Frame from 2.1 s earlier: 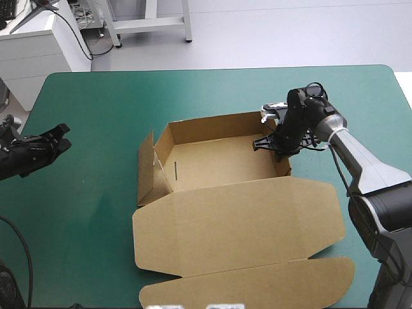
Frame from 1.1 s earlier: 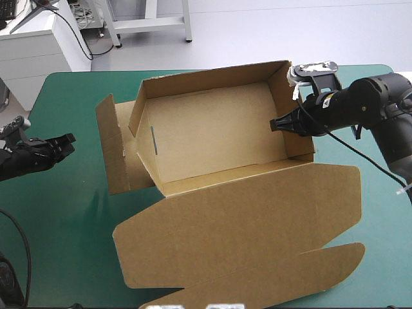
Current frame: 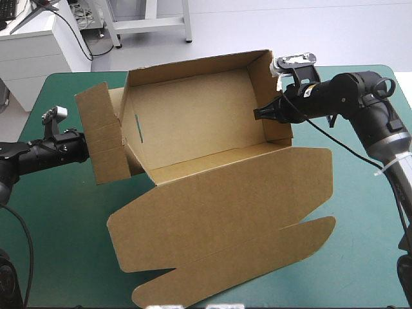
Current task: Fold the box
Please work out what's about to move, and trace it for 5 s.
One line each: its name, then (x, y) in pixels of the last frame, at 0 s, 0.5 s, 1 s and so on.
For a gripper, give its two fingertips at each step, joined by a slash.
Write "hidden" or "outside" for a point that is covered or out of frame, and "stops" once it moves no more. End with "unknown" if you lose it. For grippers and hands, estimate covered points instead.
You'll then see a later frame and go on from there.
brown cardboard box: (211, 176) (223, 173) (233, 172) (223, 173) (217, 170) (218, 171) (220, 172) (220, 172) (220, 173) (222, 184) (230, 202)
left gripper: (111, 136)/(111, 143) (133, 118)/(133, 123) (159, 117)/(159, 122) (175, 120)/(175, 125) (178, 119)/(178, 124) (175, 112)/(175, 118) (169, 108)/(168, 118) (155, 111)/(155, 128) (147, 116)/(152, 126) (148, 124)/(156, 128) (165, 134)/(171, 136)
right gripper: (274, 117)/(280, 115) (281, 112)/(286, 110) (285, 110)/(291, 109) (271, 115)/(277, 113) (269, 113)/(275, 112) (270, 115)/(276, 113) (271, 116)/(277, 115) (271, 116)/(277, 114) (272, 117)/(278, 116) (273, 126)/(278, 125) (276, 140)/(281, 139)

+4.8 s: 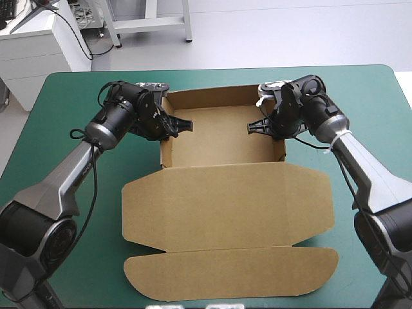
brown cardboard box: (229, 200) (234, 207) (234, 207) (234, 206) (234, 206) (234, 206) (234, 206) (234, 206) (246, 199) (326, 151) (377, 165)
left gripper: (163, 130)/(169, 132) (170, 143)/(176, 145) (167, 130)/(179, 132) (164, 116)/(182, 119) (150, 80)/(172, 87) (120, 149)/(125, 174) (98, 225)/(99, 265) (103, 244)/(107, 281) (105, 243)/(108, 280) stops
right gripper: (275, 137)/(281, 136) (277, 146)/(283, 145) (269, 134)/(284, 132) (260, 121)/(285, 119) (281, 134)/(305, 131) (272, 135)/(297, 132) (266, 138)/(294, 134) (270, 145)/(291, 143) (282, 134)/(289, 132) (380, 98)/(385, 98) outside

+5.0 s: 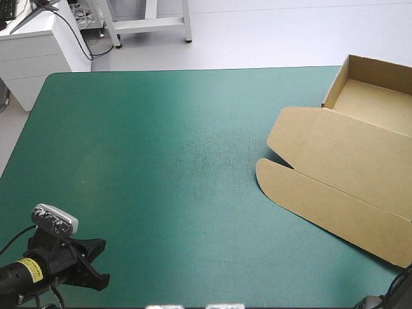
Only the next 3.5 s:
left gripper: (105, 241)/(108, 279) (106, 240)/(109, 278) (106, 235)/(109, 275) (108, 218)/(111, 261) (113, 226)/(117, 272) (104, 239)/(108, 293) stops
right gripper: outside outside (411, 100)/(411, 106) (326, 139)/(355, 140) (323, 219)/(342, 189) (328, 256)/(349, 212) (337, 275)/(362, 228) (337, 275)/(362, 229)

